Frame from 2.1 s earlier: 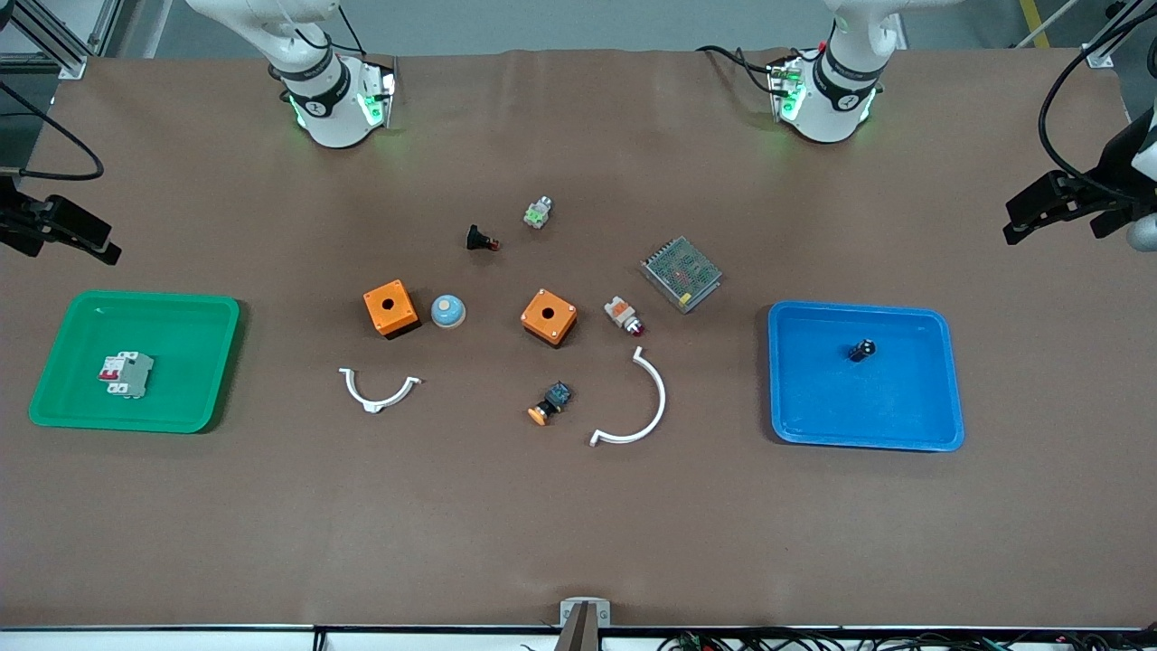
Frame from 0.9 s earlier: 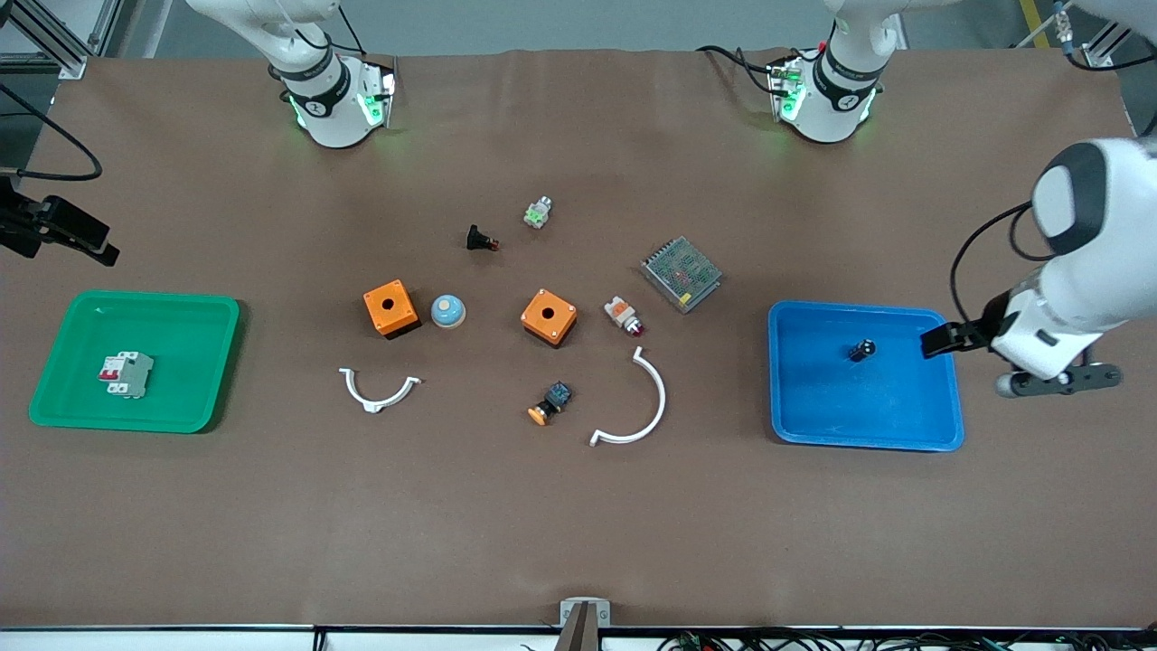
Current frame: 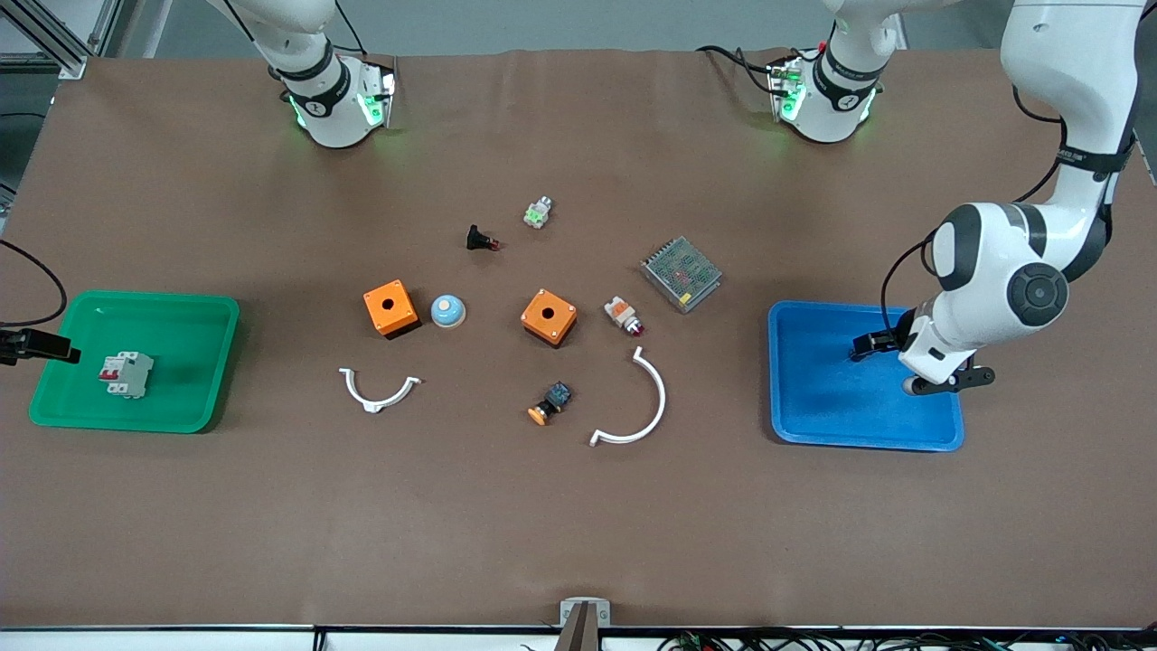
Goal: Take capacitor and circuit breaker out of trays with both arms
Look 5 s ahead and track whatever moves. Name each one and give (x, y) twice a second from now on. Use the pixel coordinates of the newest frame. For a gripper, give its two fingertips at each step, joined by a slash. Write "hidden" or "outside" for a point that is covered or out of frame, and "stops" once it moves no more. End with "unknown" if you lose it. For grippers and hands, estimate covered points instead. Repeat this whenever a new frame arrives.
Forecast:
white and red circuit breaker: (125, 374) (125, 374) (125, 374) (125, 374) (124, 374) (122, 374) (155, 366) (235, 347) (315, 327) (372, 325) (416, 333)
small black capacitor: (862, 349) (862, 349) (862, 349) (864, 358) (829, 370) (768, 379) (715, 384) (674, 387) (633, 390) (618, 388) (617, 383)
robot's left gripper: (860, 350)/(902, 343) (850, 349)/(883, 343) (848, 351)/(874, 347) (858, 361)/(875, 358) (849, 379)/(868, 376) (783, 387)/(801, 381) (703, 390)/(720, 381) (662, 387)/(678, 377) (632, 393)/(645, 382) (607, 381)/(620, 370) (602, 386)/(625, 366)
robot's right gripper: (17, 359)/(75, 357) (33, 379)/(86, 370) (62, 389)/(113, 381) (71, 382)/(120, 376) (93, 379)/(127, 376) (103, 379)/(124, 377) (83, 375)/(107, 371) (159, 346)/(185, 344) (304, 327)/(329, 326) (376, 330)/(399, 331) (438, 330)/(459, 333)

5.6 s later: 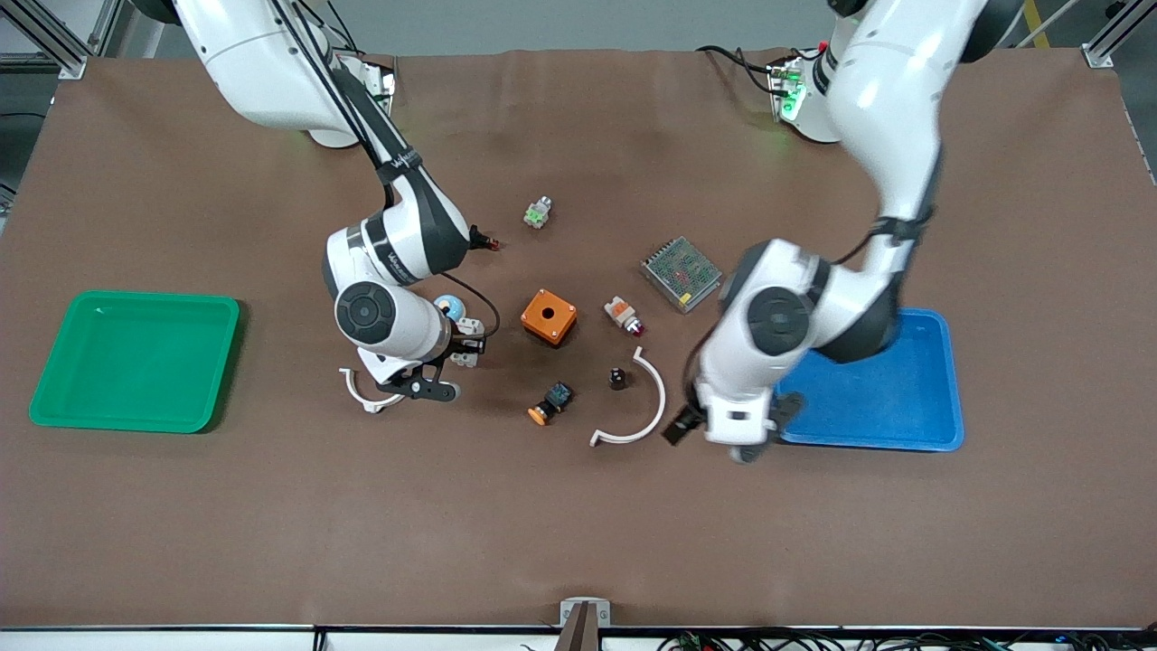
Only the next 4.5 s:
robot's left gripper: (676, 432)/(713, 396) (843, 432)/(894, 404) (931, 409)/(993, 384) (998, 361)/(1068, 339) (1032, 323)/(1110, 307) (1039, 263)/(1118, 251) (1010, 263)/(1087, 254) stops
robot's right gripper: (451, 344)/(471, 346) (455, 349)/(475, 351) (440, 336)/(479, 343) (340, 273)/(396, 283) (188, 244)/(248, 248) (101, 236)/(168, 235) (55, 231)/(129, 232) stops

